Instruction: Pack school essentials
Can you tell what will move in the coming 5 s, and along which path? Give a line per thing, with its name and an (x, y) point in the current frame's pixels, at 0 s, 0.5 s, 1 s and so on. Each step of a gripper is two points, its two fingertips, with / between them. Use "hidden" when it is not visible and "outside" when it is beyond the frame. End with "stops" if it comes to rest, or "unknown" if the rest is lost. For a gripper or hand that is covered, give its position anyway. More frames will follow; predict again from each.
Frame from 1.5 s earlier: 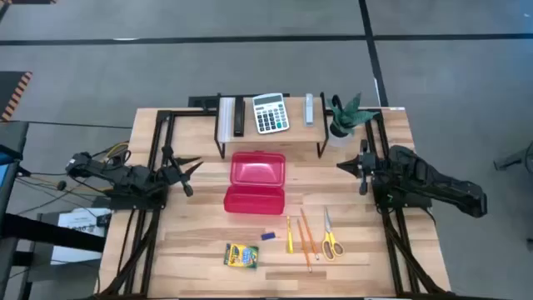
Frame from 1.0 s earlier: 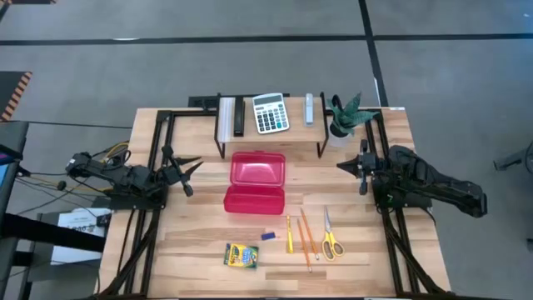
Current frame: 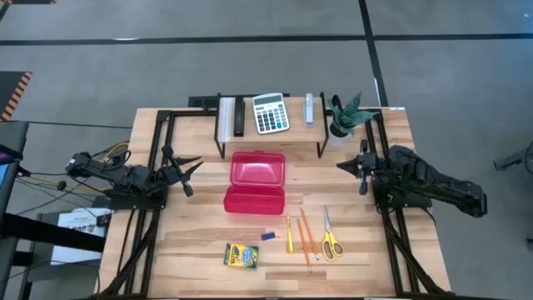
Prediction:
robot's left gripper: (202, 158)/(203, 161) (202, 158)/(203, 161) (204, 163)/(205, 166) (206, 168)/(206, 171) (206, 168)/(206, 171) (204, 163)/(204, 168) (198, 159)/(195, 171) stops
robot's right gripper: (336, 166)/(336, 164) (336, 165)/(336, 163) (337, 162)/(337, 160) (337, 162)/(337, 161) (337, 163)/(337, 161) (337, 161)/(337, 160) (345, 160)/(344, 155) (335, 202)/(333, 195) (348, 233)/(352, 227) (340, 237)/(346, 231) (326, 227)/(339, 218)

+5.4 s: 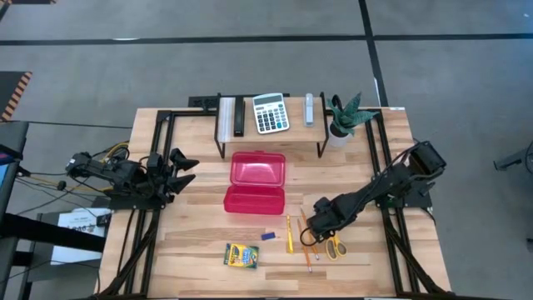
yellow-handled scissors: (332, 237) (333, 238) (337, 234) hidden hidden hidden (266, 205) (277, 214) (283, 214) (285, 210) (286, 208)
pink pencil case: (256, 183) (256, 183) (256, 183) (256, 183) (256, 183) (257, 186) (265, 193) (276, 198) (279, 196) (281, 191) (282, 189)
yellow pen: (290, 235) (290, 235) (290, 235) (290, 235) (290, 235) (290, 235) (291, 235) (297, 236) (303, 241) stops
orange pencil: (310, 234) (310, 234) (310, 234) (310, 234) (309, 235) (308, 235) (309, 234) (315, 233) (325, 231) (329, 230) (331, 229)
robot's right gripper: (323, 234)/(336, 225) (328, 233)/(331, 231) (330, 228)/(330, 227) (312, 201)/(312, 200) (273, 167)/(273, 166) (250, 194)/(250, 193) (254, 211)/(254, 210) (262, 216)/(262, 214) (275, 211)/(275, 209) (280, 206)/(280, 196) (278, 207)/(279, 194)

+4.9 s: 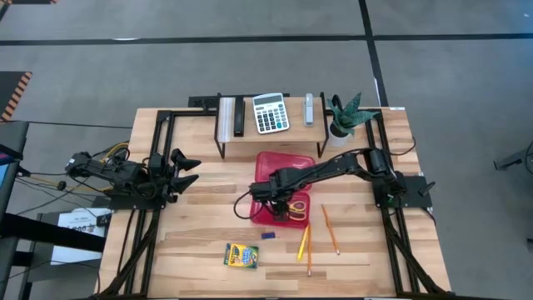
yellow pen: (303, 242) (303, 242) (303, 242) (303, 242) hidden hidden hidden hidden (281, 206) (282, 210) (284, 215)
orange pencil: (331, 229) (331, 229) (331, 229) (331, 229) (331, 229) (332, 229) (333, 229) (342, 228) stops
orange pencil: (309, 248) (309, 248) (309, 248) (309, 248) hidden hidden hidden (318, 254) stops
robot's right gripper: (280, 206)/(281, 193) (277, 239)/(276, 224) (281, 242)/(281, 227) (308, 258)/(301, 245) (305, 252)/(296, 240) (305, 251)/(298, 239) (301, 247)/(300, 246) (291, 245)/(291, 243) (272, 206)/(273, 204) (274, 210)/(274, 208) (272, 216)/(273, 213)

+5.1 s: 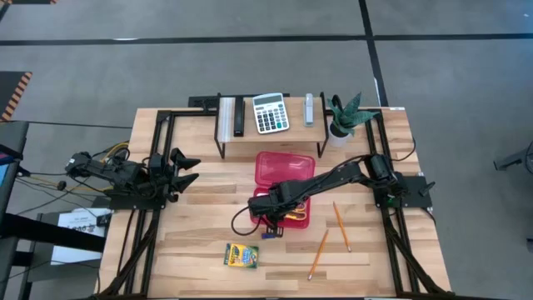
robot's right gripper: (272, 216)/(272, 212) (279, 218)/(280, 209) (315, 219)/(321, 207) (336, 231)/(346, 222) (334, 227)/(344, 220) (337, 227)/(341, 224) (341, 225)/(341, 225) (334, 228)/(336, 227) (327, 230)/(334, 223) (331, 235)/(336, 231) (338, 226)/(338, 226)

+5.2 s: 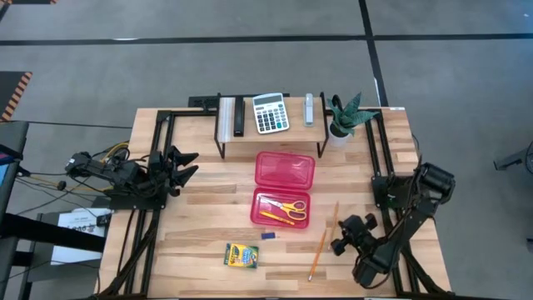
orange pencil: (334, 226) (330, 225) (330, 225) (331, 225) (335, 227) (336, 226) (335, 226) (335, 226) (338, 225) (340, 224) (335, 213)
robot's right gripper: (338, 221)/(338, 221) (339, 217)/(345, 213) (332, 214)/(342, 210) (328, 217)/(337, 214) (329, 217)/(329, 217) (330, 216)/(330, 216) (329, 213)/(329, 213) (328, 222)/(335, 216) (331, 232)/(340, 225) (337, 228)/(338, 228) (338, 215)/(338, 215)

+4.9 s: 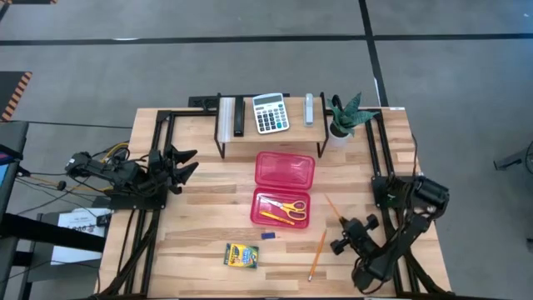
orange pencil: (340, 216) (314, 202) (291, 200) (284, 210) stops
robot's right gripper: (339, 218)/(339, 218) (314, 203)/(314, 203) (288, 201)/(288, 200) (283, 211)/(283, 210) (279, 213)/(283, 204) (302, 255)/(302, 240) (312, 274)/(308, 261) (317, 269)/(313, 259) (316, 258)/(315, 257) (308, 252)/(308, 252) (311, 261)/(310, 254)

